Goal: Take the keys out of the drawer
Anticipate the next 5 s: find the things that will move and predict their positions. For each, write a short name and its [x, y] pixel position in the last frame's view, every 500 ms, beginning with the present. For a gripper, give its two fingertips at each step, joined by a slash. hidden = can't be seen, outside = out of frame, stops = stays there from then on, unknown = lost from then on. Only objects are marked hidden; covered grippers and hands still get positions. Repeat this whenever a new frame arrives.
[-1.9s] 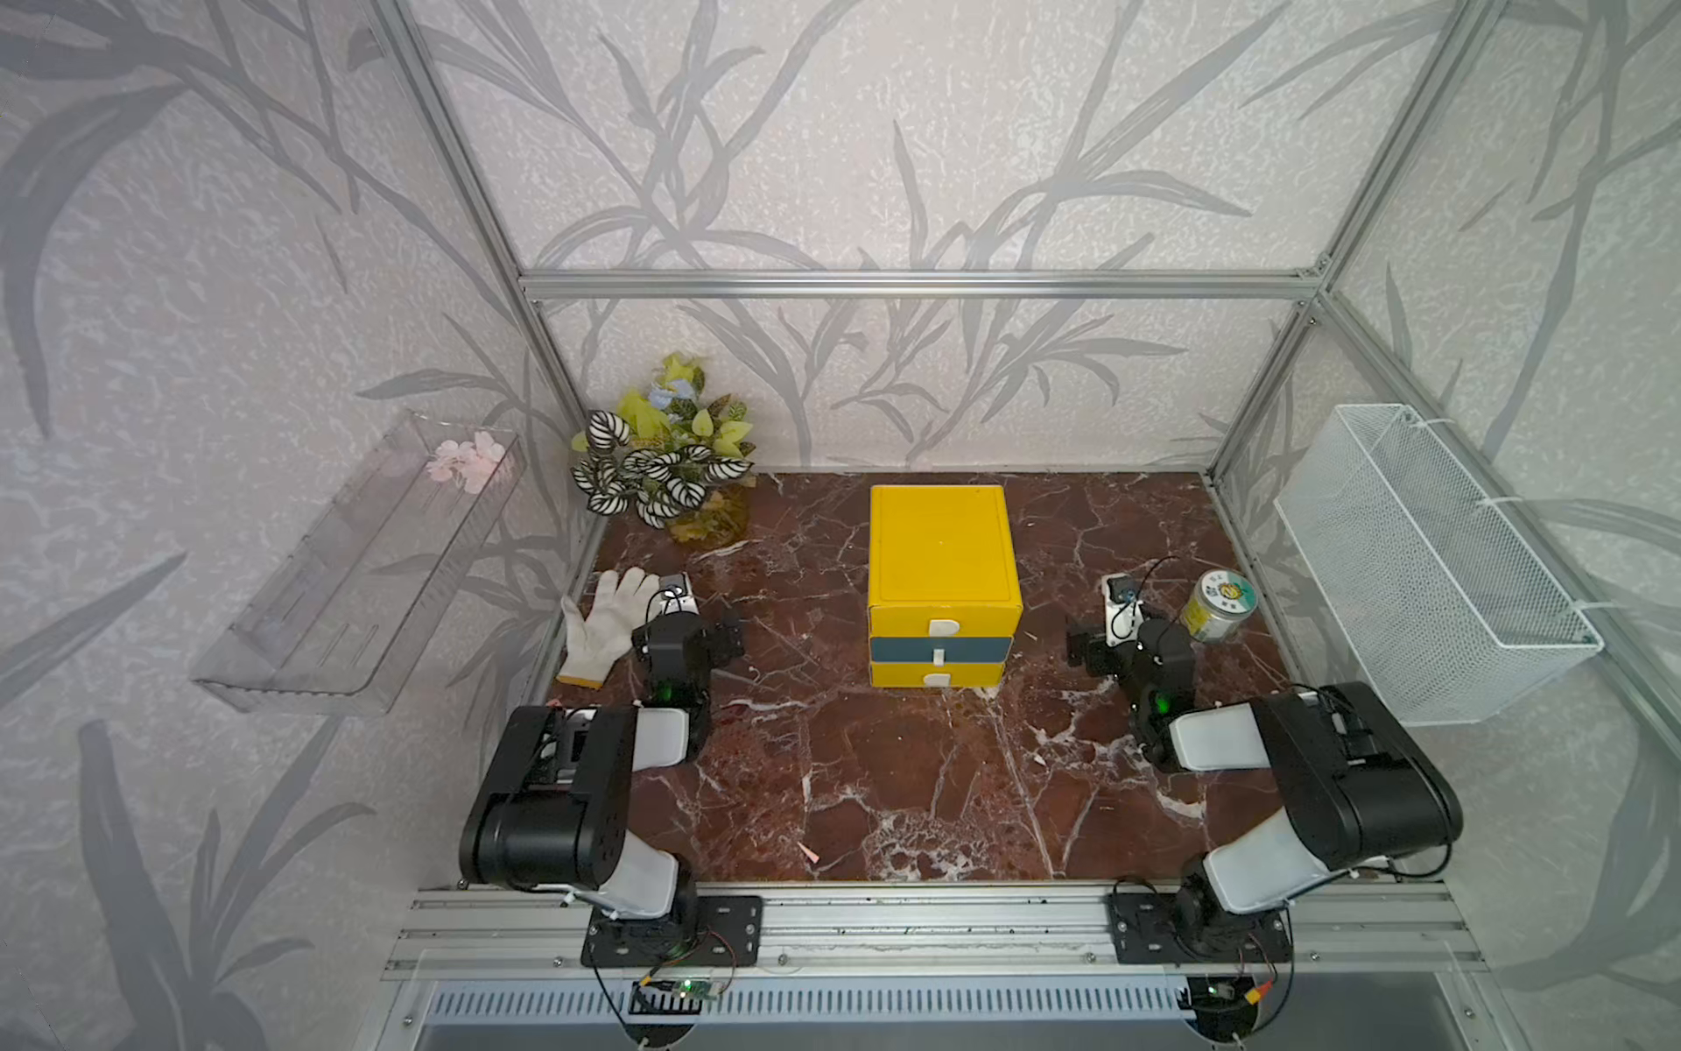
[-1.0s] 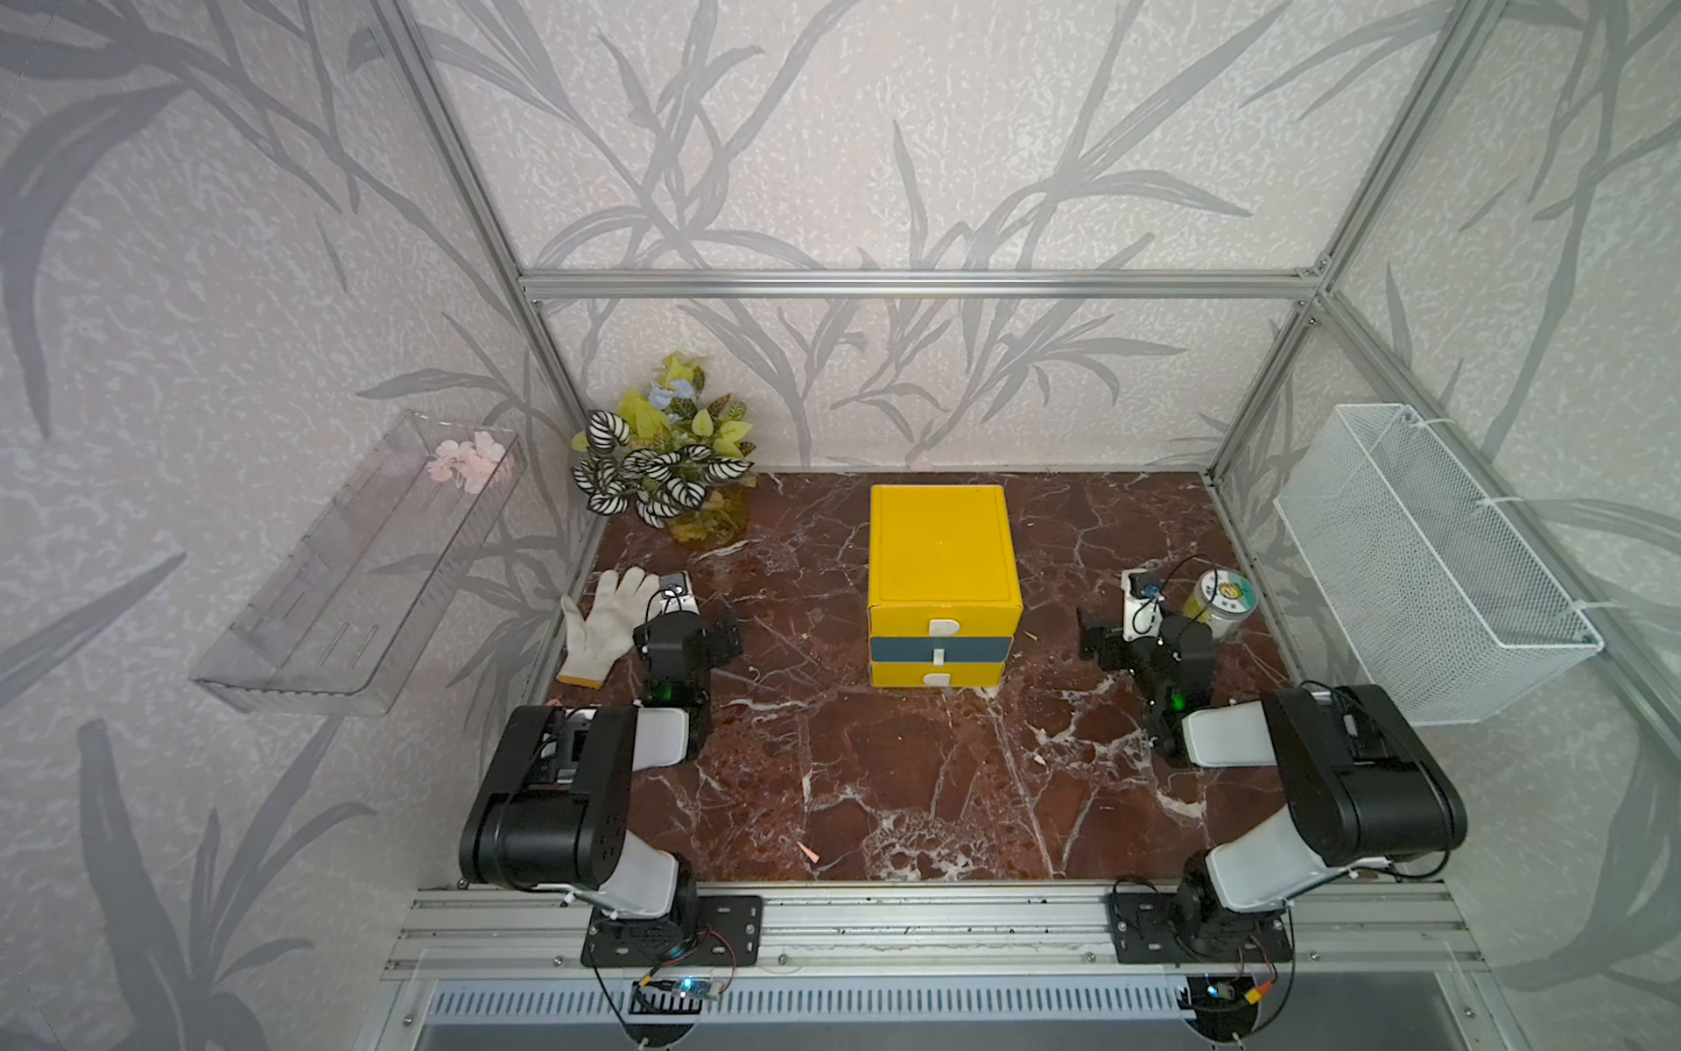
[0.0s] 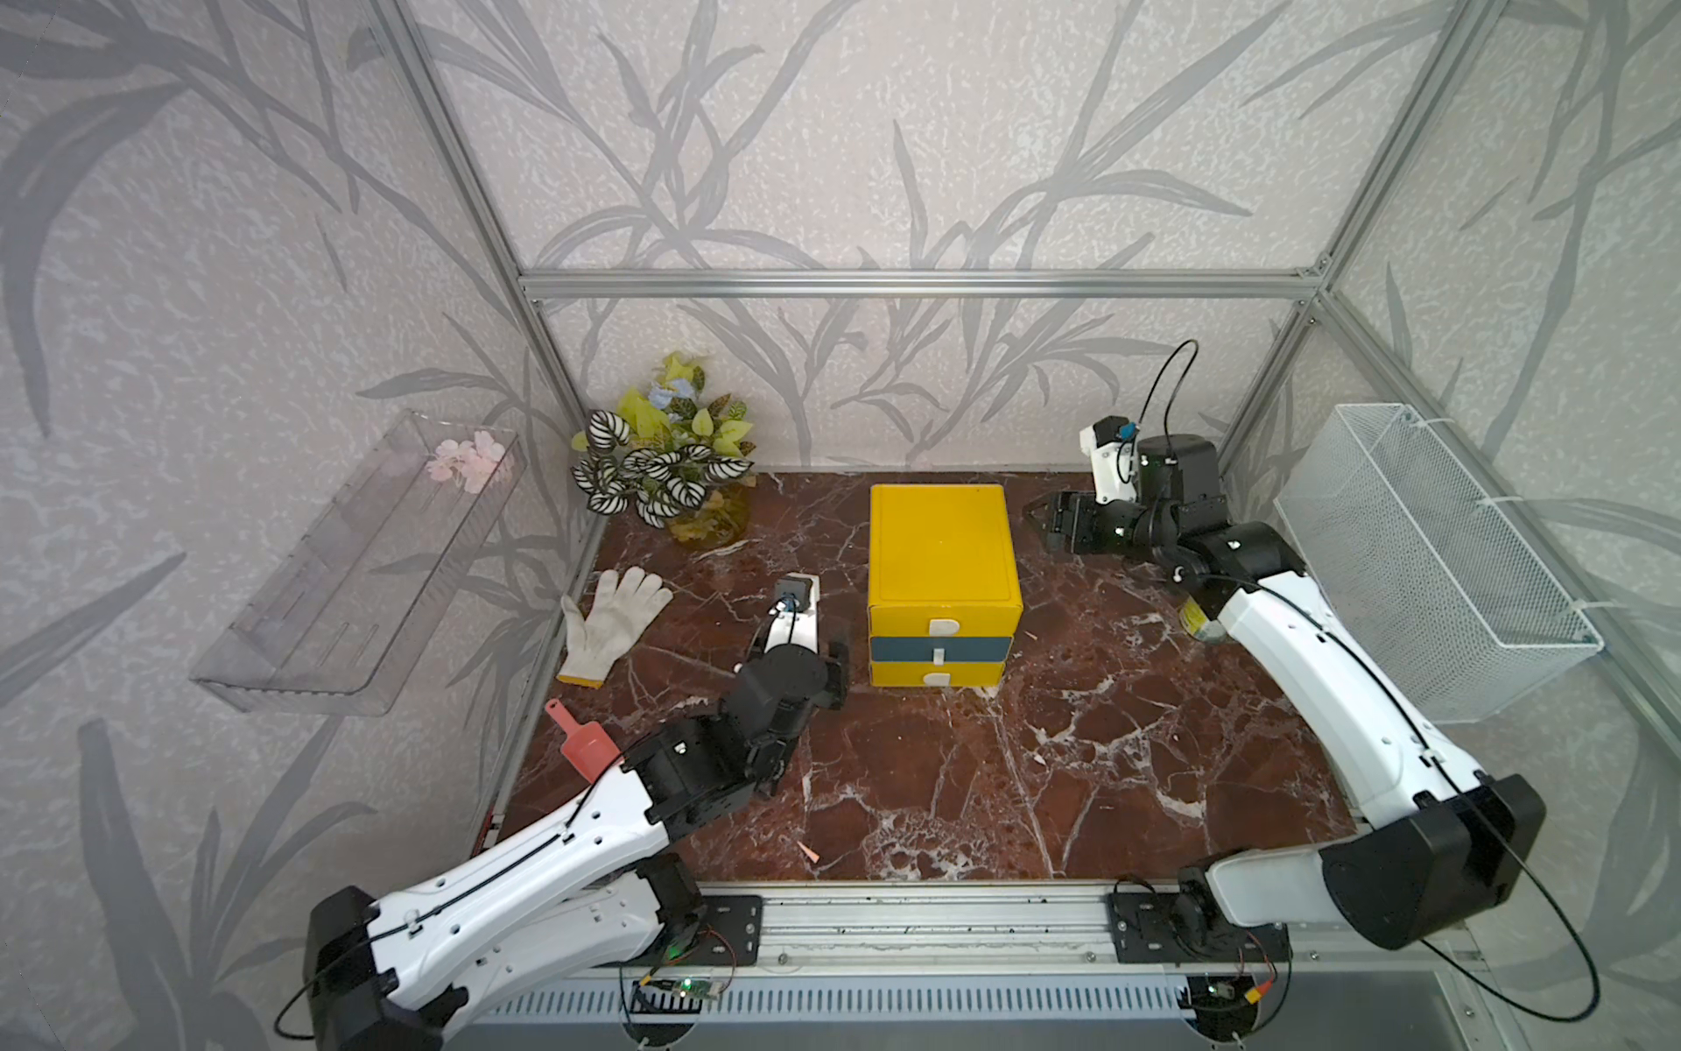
robot's left gripper: [795, 619]/[841, 625] [901, 628]/[941, 646] [910, 622]/[950, 638] [890, 628]/[931, 644] [868, 625]/[908, 640] [887, 624]/[925, 640] [887, 615]/[932, 630] [883, 617]/[926, 626] [897, 620]/[937, 628] stops
robot's right gripper: [1023, 511]/[1069, 511] [999, 552]/[1039, 552] [978, 582]/[1012, 582] [962, 596]/[995, 597] [958, 597]/[996, 596] [963, 585]/[1003, 585] [968, 589]/[1007, 589] [975, 597]/[1014, 597] stops

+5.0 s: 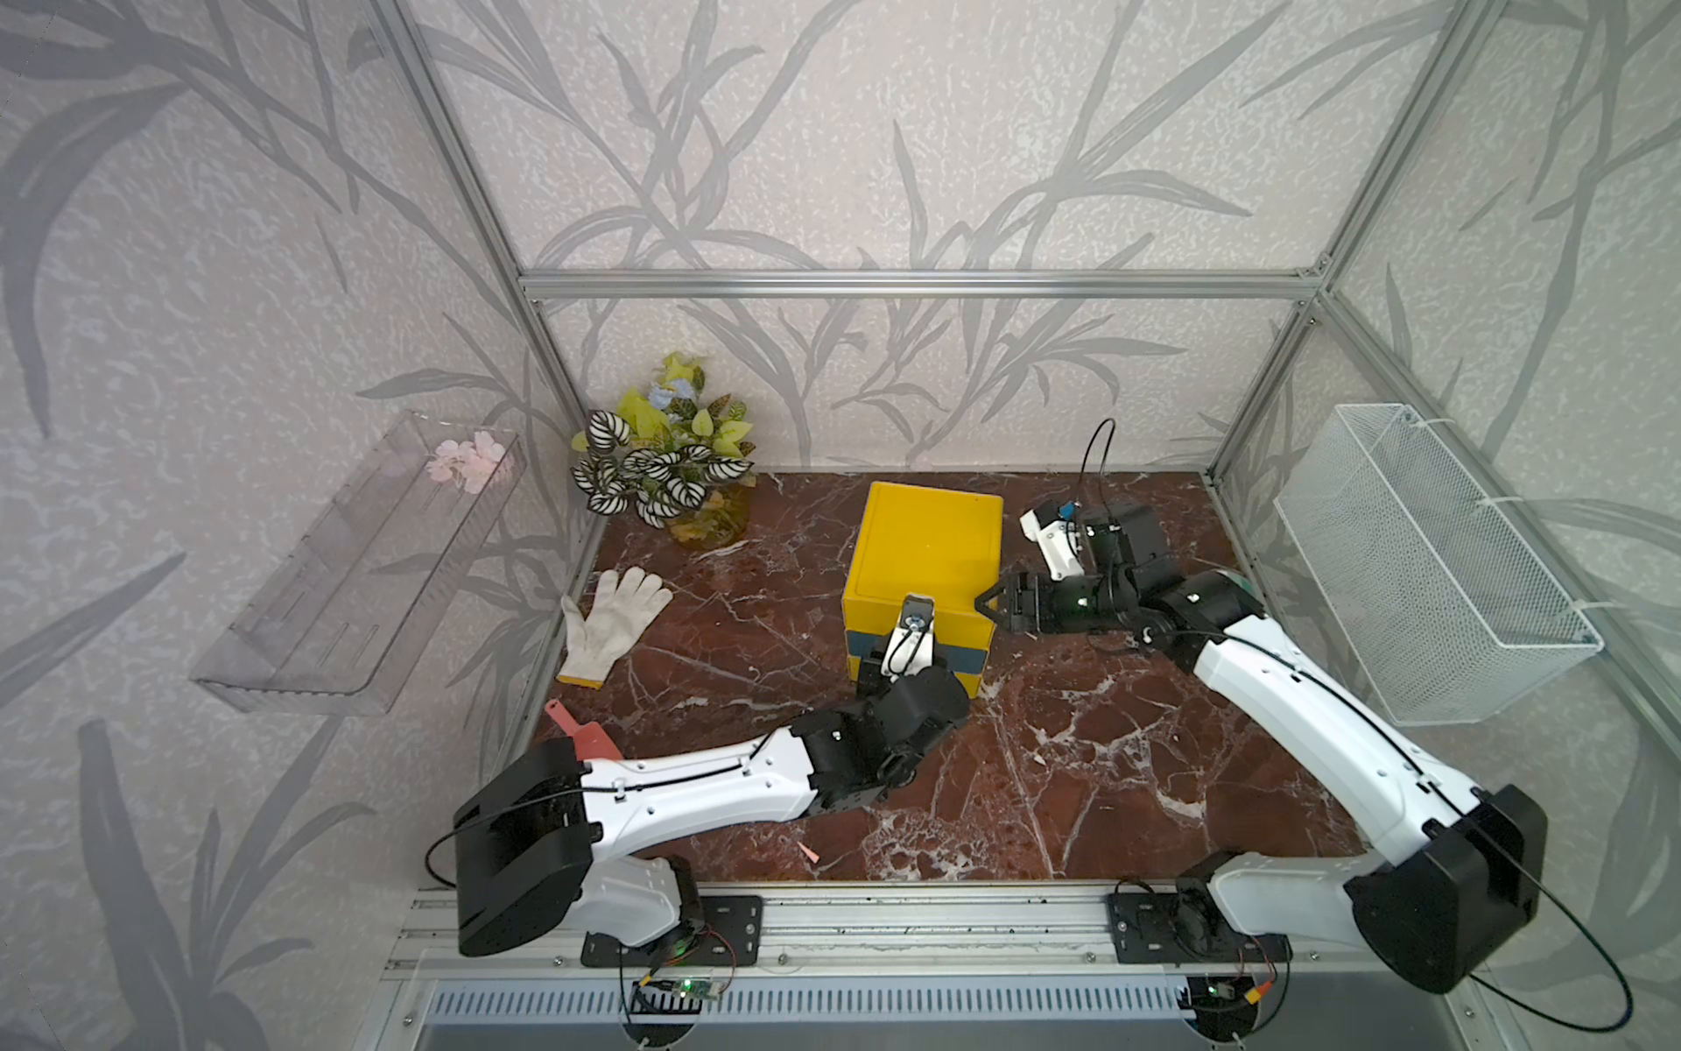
yellow drawer with white handle: [919, 610] [919, 610] [919, 610] [919, 610] [917, 610] [917, 615] [917, 629] [917, 646] stops
robot's left gripper: [901, 632]/[931, 638] [873, 635]/[923, 642] [882, 620]/[931, 626] [890, 624]/[932, 631] [897, 623]/[928, 628] [902, 631]/[931, 637] [896, 657]/[925, 664] [897, 679]/[927, 687] [903, 700]/[934, 711] stops
robot's right gripper: [978, 603]/[1015, 604] [976, 604]/[1013, 604] [969, 598]/[1007, 601] [964, 594]/[1003, 597] [966, 591]/[1004, 594] [969, 589]/[1008, 592] [973, 585]/[1014, 589] [970, 568]/[1012, 572] stops

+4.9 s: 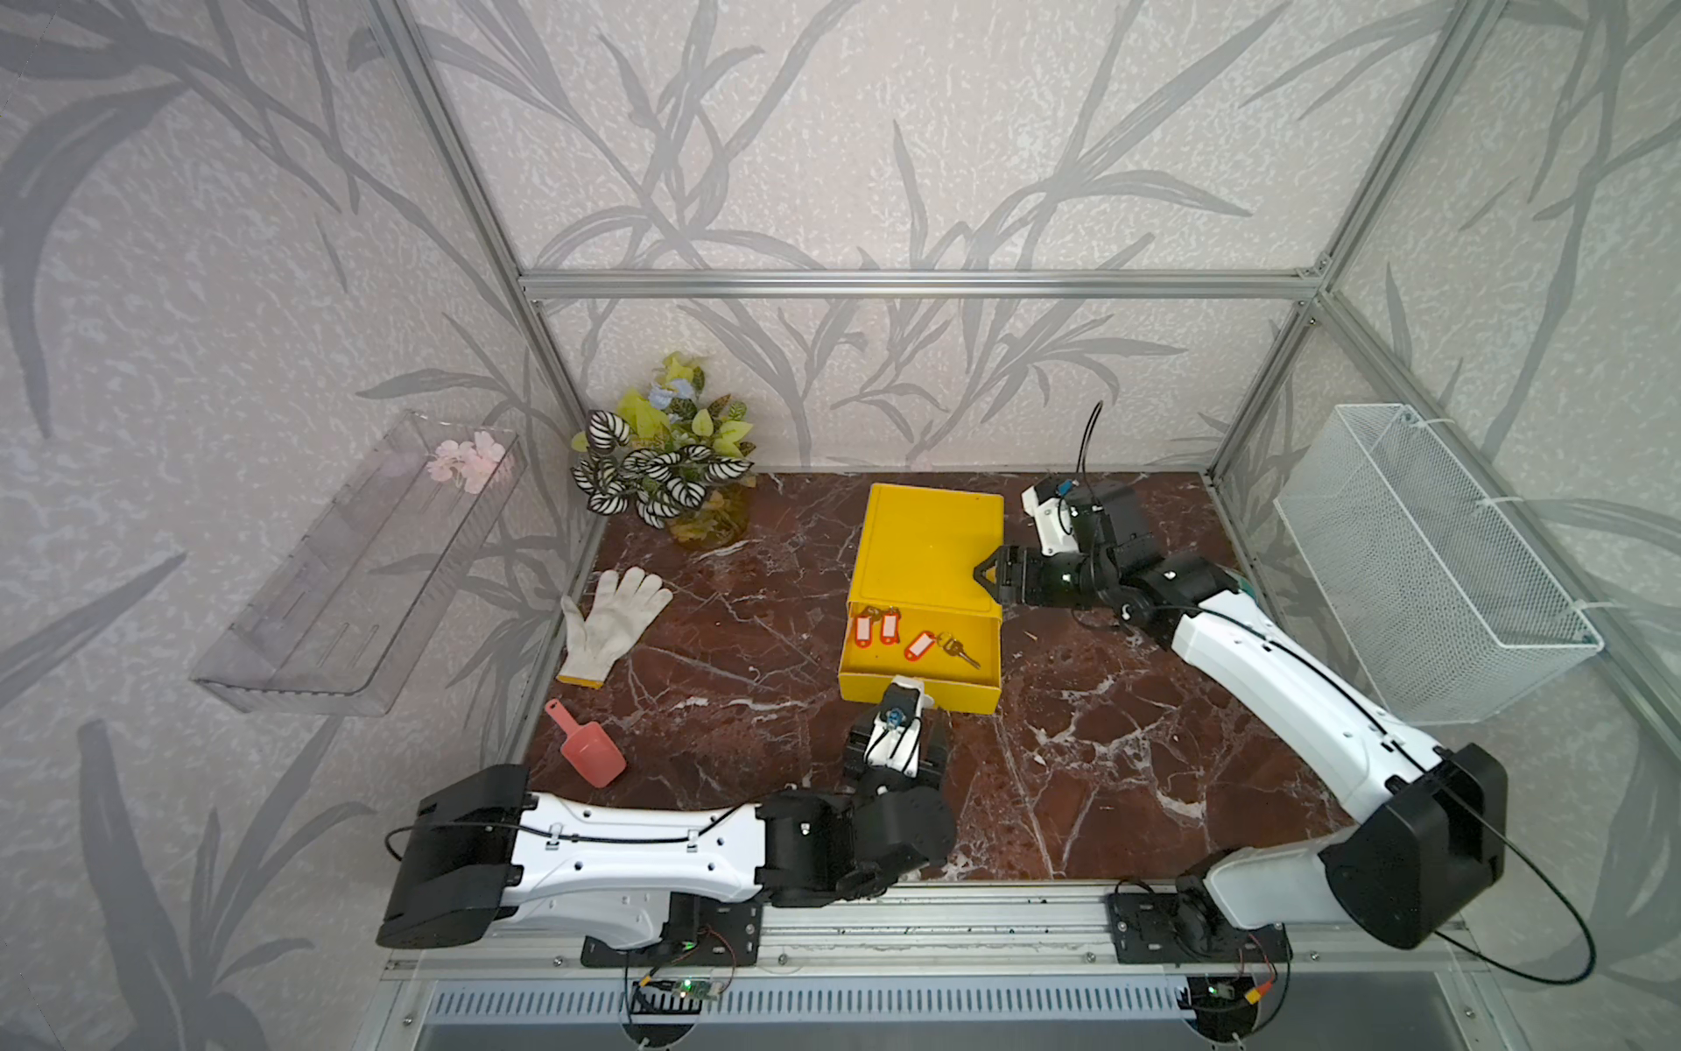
robot's left gripper: [892, 699]/[937, 711] [897, 691]/[937, 700] [903, 694]/[925, 699] [894, 698]/[920, 705] [795, 614]/[822, 612] [771, 571]/[794, 565] [777, 568]/[800, 562] [777, 568]/[801, 563] [777, 571]/[801, 567] [763, 591]/[789, 588] [775, 609]/[802, 612]
robot's right gripper: [976, 573]/[1019, 576] [981, 572]/[1025, 574] [982, 574]/[1025, 576] [987, 579]/[1031, 580] [971, 590]/[1003, 574] [883, 644]/[905, 624] [856, 678]/[879, 662] [856, 709]/[877, 691] [870, 656]/[894, 636] [866, 638]/[891, 624] [872, 631]/[896, 622]

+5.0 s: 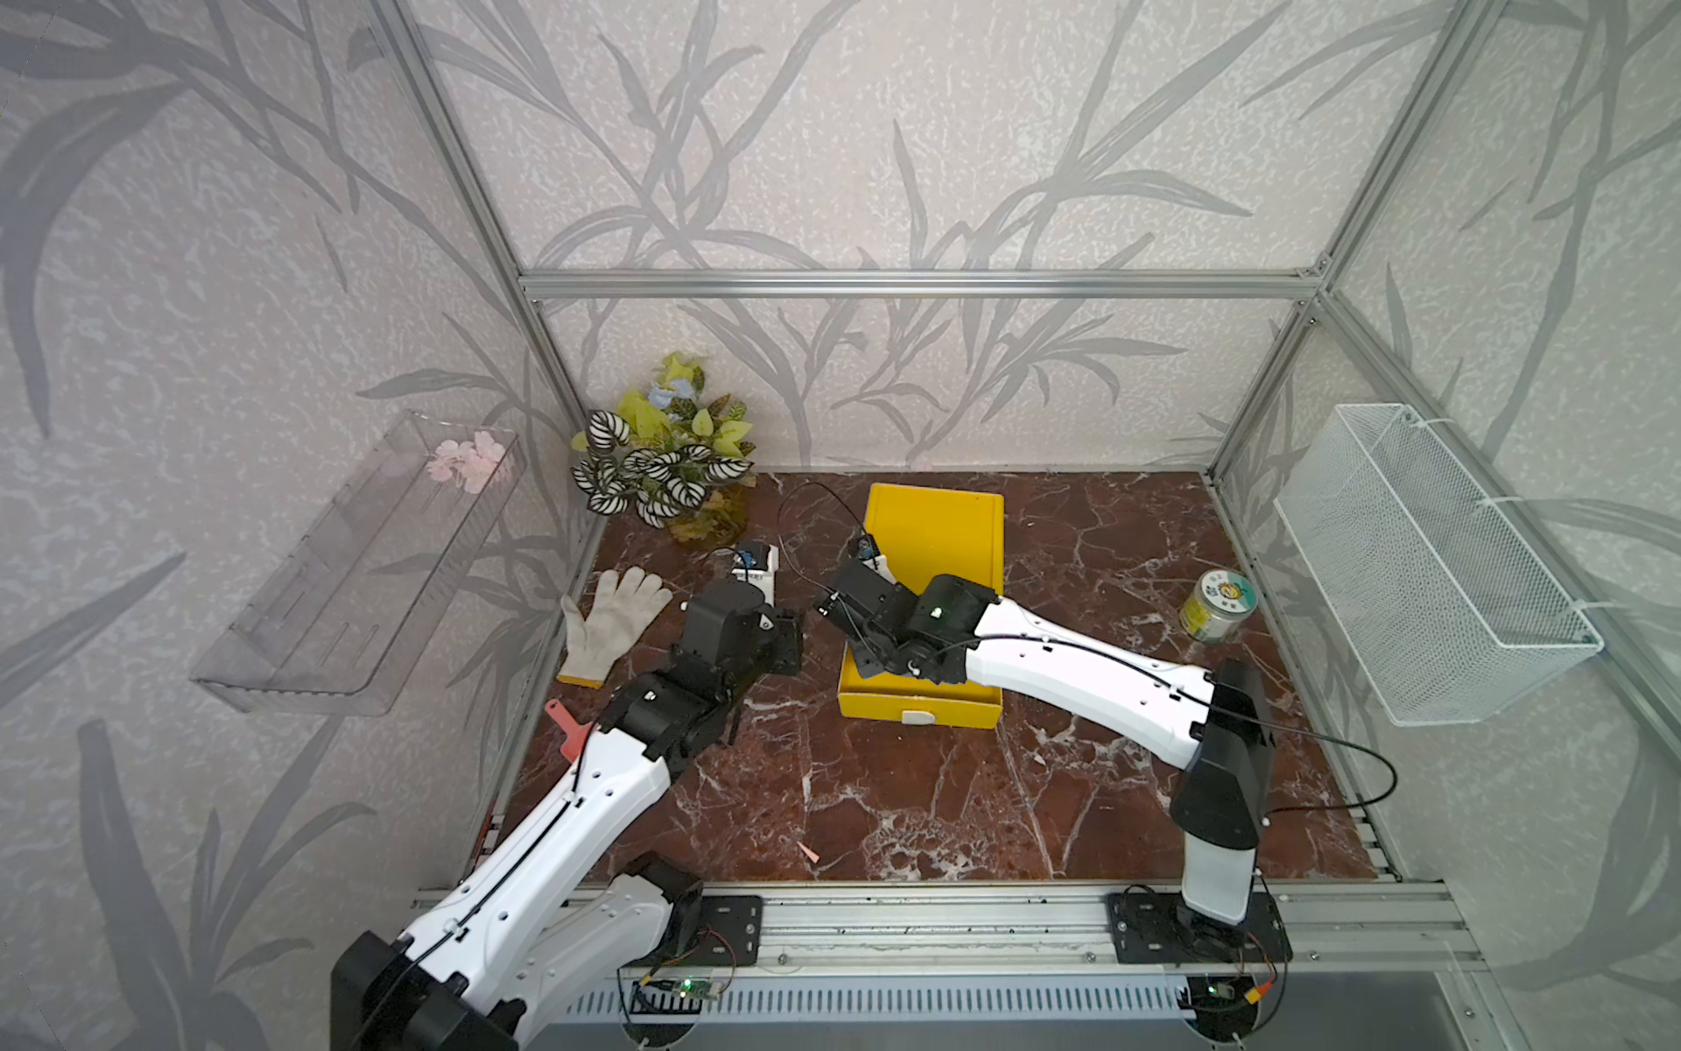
small key with red tag: hidden hidden hidden hidden hidden [883, 662] hidden hidden hidden hidden [943, 599]
robot's left gripper: [775, 609]/[802, 612] [769, 614]/[797, 618] [769, 616]/[797, 621] [770, 616]/[798, 621] [769, 617]/[798, 622] [768, 618]/[797, 623] [774, 618]/[802, 623] [775, 618]/[803, 623] [775, 618]/[803, 624] [772, 618]/[800, 623] [779, 575]/[808, 581]
robot's right gripper: [872, 631]/[896, 622] [870, 627]/[894, 622] [874, 623]/[897, 619] [878, 643]/[901, 639] [883, 664]/[907, 660] [886, 628]/[916, 623] [872, 618]/[898, 614] [878, 631]/[895, 629] [883, 634]/[888, 633] [887, 629]/[890, 628] [904, 600]/[907, 599]

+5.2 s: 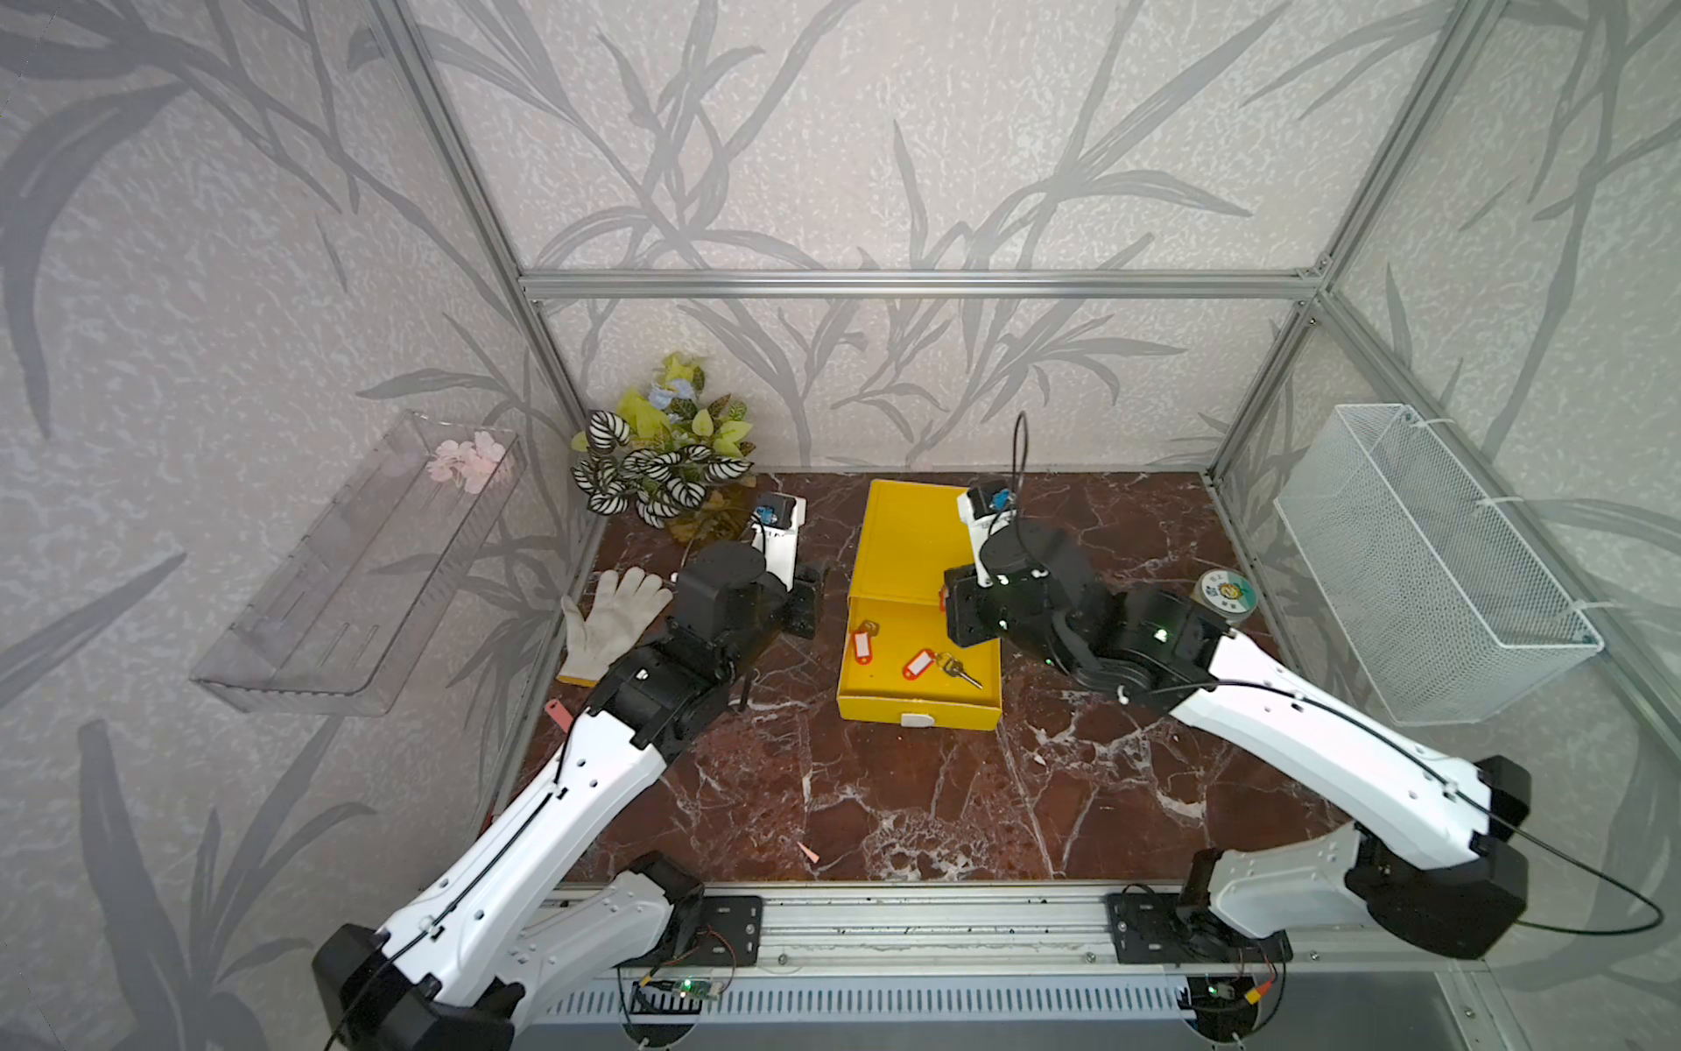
small key with red tag: [943, 599] [987, 638] [1031, 676] [1074, 715] [1057, 703] stops
robot's left gripper: [801, 555]/[830, 563] [854, 538]/[879, 550] [887, 556]/[908, 569] [895, 549]/[915, 562] [893, 549]/[914, 562] [891, 547]/[911, 560] [861, 543]/[884, 554] [803, 556]/[825, 556] [806, 574]/[828, 574] [823, 594]/[843, 596] [830, 586]/[849, 590]
robot's right gripper: [946, 575]/[949, 575] [1086, 597]/[1089, 597] [1105, 669]/[1107, 670] [1087, 689]/[1089, 690] [1078, 691]/[1086, 693] [1069, 677]/[1085, 681] [1054, 575]/[1072, 578] [893, 628]/[918, 611] [869, 632]/[892, 609] [914, 644]/[933, 623] [921, 653]/[935, 634]

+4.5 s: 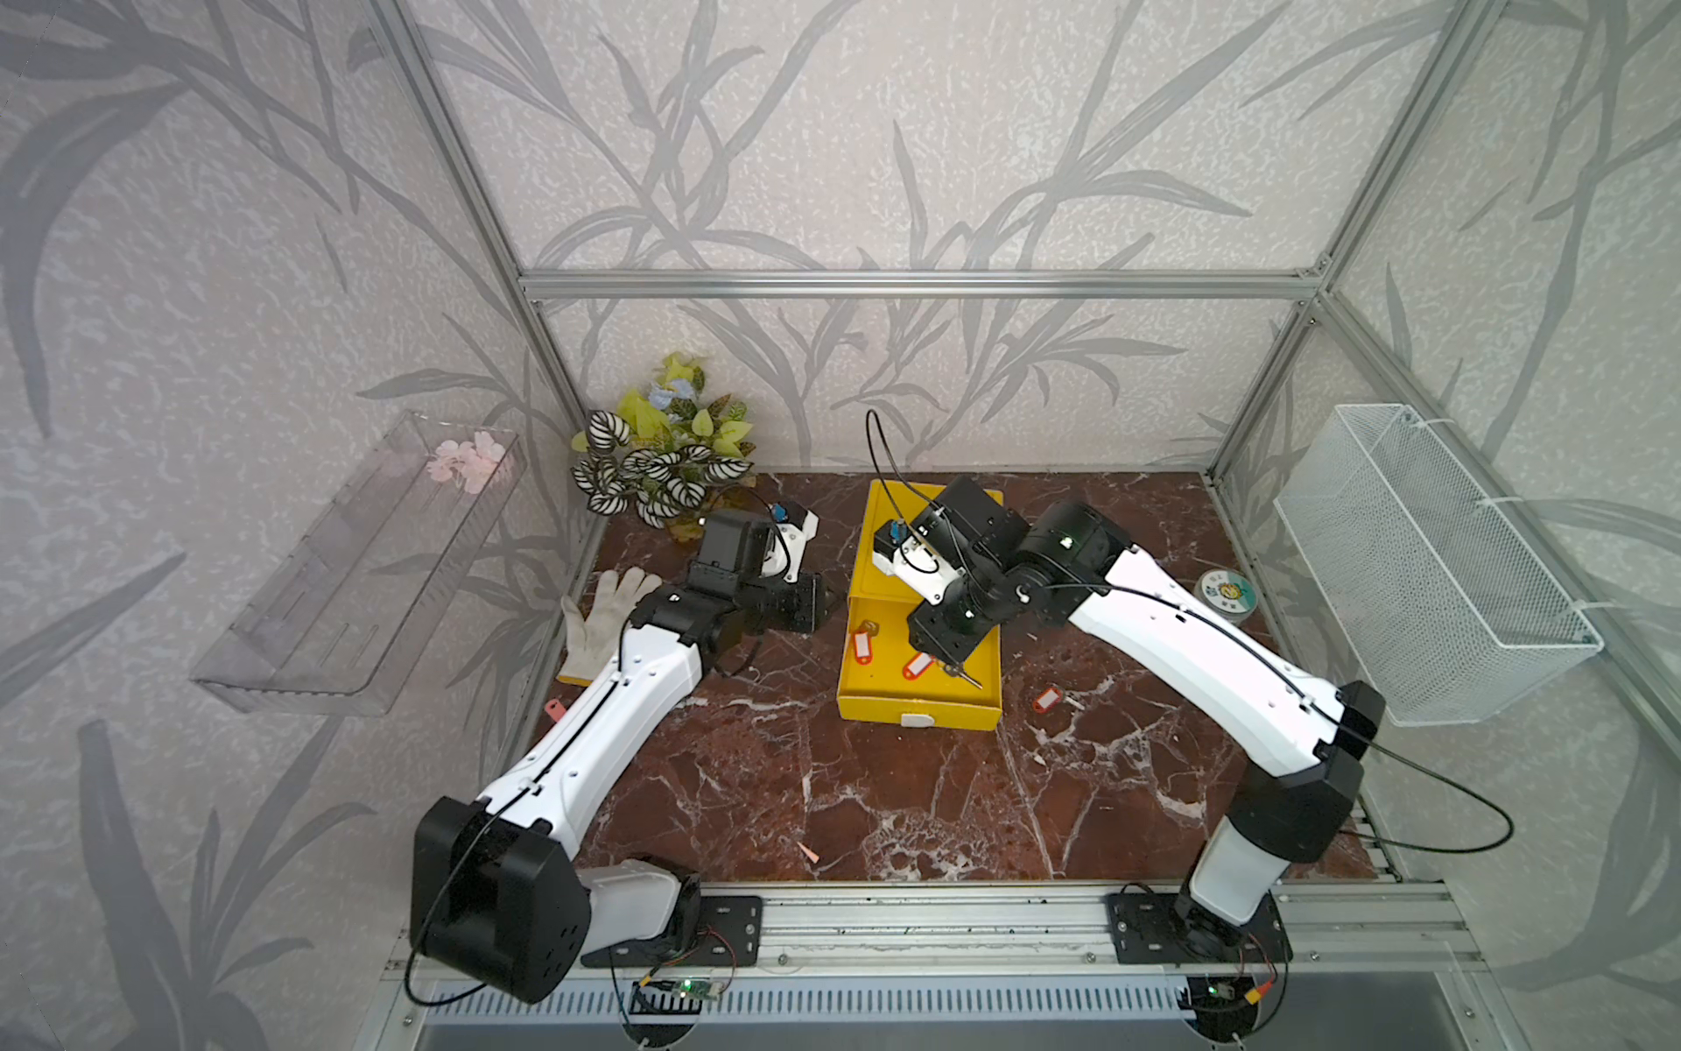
long key with red tag: [938, 667] [938, 667] [938, 667] [936, 670] [935, 670] [935, 670] [935, 670] [938, 665] [934, 640] [969, 589] [1022, 620]
robot's left gripper: [823, 594]/[843, 596] [830, 586]/[849, 590] [831, 580]/[850, 585] [830, 580]/[850, 585] [830, 579]/[850, 584] [829, 576]/[849, 581] [827, 574]/[847, 579] [819, 566]/[839, 572] [818, 533]/[839, 541] [843, 515]/[863, 531] [884, 521]/[900, 543]
robot's right gripper: [914, 644]/[933, 623] [921, 653]/[935, 634] [934, 671]/[945, 652] [933, 659]/[943, 645] [935, 658]/[944, 645] [934, 658]/[938, 650] [936, 656]/[937, 654] [938, 647]/[939, 645] [937, 624]/[938, 622] [971, 575]/[972, 573] [1053, 585]/[1055, 584]

